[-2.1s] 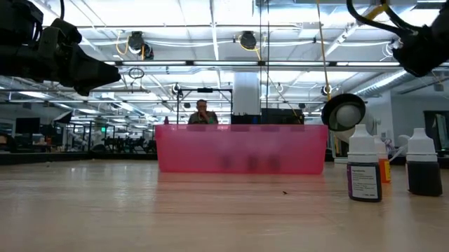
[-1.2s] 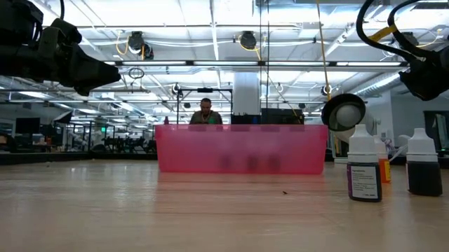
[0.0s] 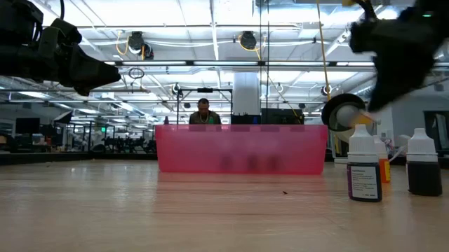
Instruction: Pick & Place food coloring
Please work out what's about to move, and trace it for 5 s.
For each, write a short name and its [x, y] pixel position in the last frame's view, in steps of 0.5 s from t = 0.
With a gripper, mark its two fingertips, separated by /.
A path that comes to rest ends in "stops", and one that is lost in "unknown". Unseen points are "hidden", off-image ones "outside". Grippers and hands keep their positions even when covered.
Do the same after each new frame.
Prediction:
yellow food coloring bottle: [365, 116] [267, 35] [234, 53] [285, 113] hidden hidden hidden hidden hidden hidden hidden
robot's right gripper: [354, 112]/[355, 113] [259, 16]/[260, 18] [227, 44]/[227, 44] [295, 122]/[295, 122] [286, 148]/[286, 148] [287, 157]/[288, 157] [284, 157]/[285, 156] [312, 107]/[314, 109] outside outside outside

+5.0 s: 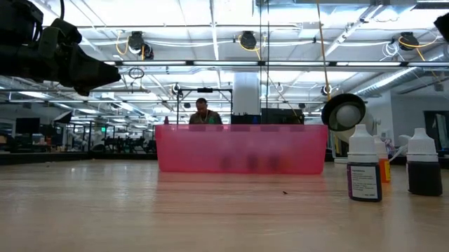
red-orange food coloring bottle: hidden hidden hidden hidden hidden hidden hidden [375, 34] [256, 33] hidden hidden
robot's right gripper: outside outside outside outside outside outside outside [421, 49]/[420, 56] [231, 27]/[232, 30] [232, 118]/[232, 119] [247, 157]/[248, 157]

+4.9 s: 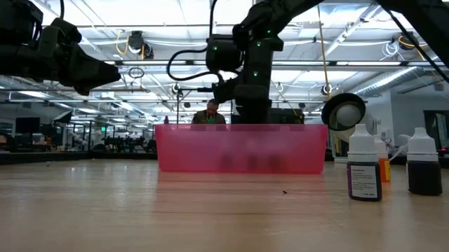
orange food coloring bottle: [379, 160] [379, 160] [379, 160] [379, 160] [379, 160] [379, 160] [379, 160] [379, 160] [379, 160] [379, 160] [355, 119]
robot's right gripper: [246, 152]/[246, 152] [249, 159]/[250, 159] [246, 157]/[248, 156] [289, 116]/[292, 117] [340, 110]/[342, 110] [389, 171]/[388, 167] [366, 171]/[367, 169] [380, 197]/[380, 193] [361, 180]/[364, 179] [360, 180]/[362, 179] [347, 144]/[347, 145]

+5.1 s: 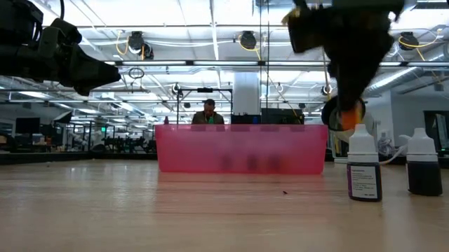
dark food coloring bottle: hidden hidden hidden hidden hidden hidden hidden hidden hidden [411, 123] [285, 70]
robot's right gripper: [332, 118]/[332, 119] [273, 103]/[274, 105] [275, 155]/[276, 155] [274, 164]/[276, 163] [300, 115]/[307, 123] [430, 98]/[429, 111] outside outside outside [389, 123]/[387, 126] [266, 63]/[267, 65]

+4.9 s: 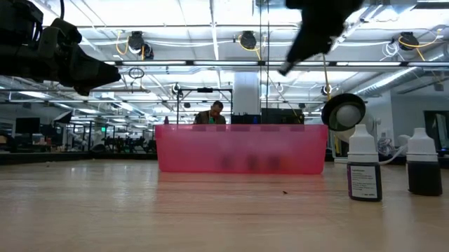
dark food coloring bottle: [288, 64] [274, 86] hidden hidden hidden hidden hidden hidden hidden hidden hidden
dark red food coloring bottle: [423, 164] [423, 164] [423, 164] [423, 164] [423, 164] [423, 164] [420, 164] [382, 173] [372, 175] [354, 174] [344, 174]
robot's right gripper: [279, 65]/[279, 67] [276, 112]/[277, 112] [281, 155]/[282, 155] [278, 158]/[280, 156] [292, 129]/[294, 129] [397, 87]/[383, 95] [429, 140]/[411, 141] [447, 148]/[430, 150] [347, 151]/[346, 152] [348, 191]/[364, 196] [344, 198]/[358, 199]

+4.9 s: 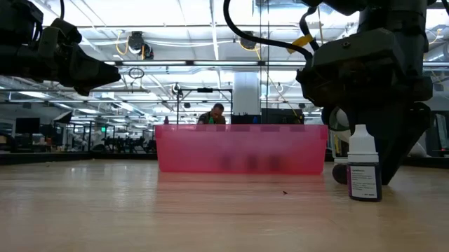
dark red food coloring bottle: [344, 174] [347, 174] [345, 174] [342, 174] [339, 174] [340, 174] [347, 177] [354, 177] [345, 177] [339, 178] [334, 180]
robot's right gripper: [342, 197]/[356, 199] [394, 210]/[396, 204] [376, 202]/[364, 190] [363, 220]/[348, 206] [348, 212]/[332, 197] [348, 213]/[328, 196] [377, 220]/[345, 207] [369, 209]/[338, 198] [342, 195]/[337, 198] [333, 181]/[338, 195] [319, 171]/[326, 188]

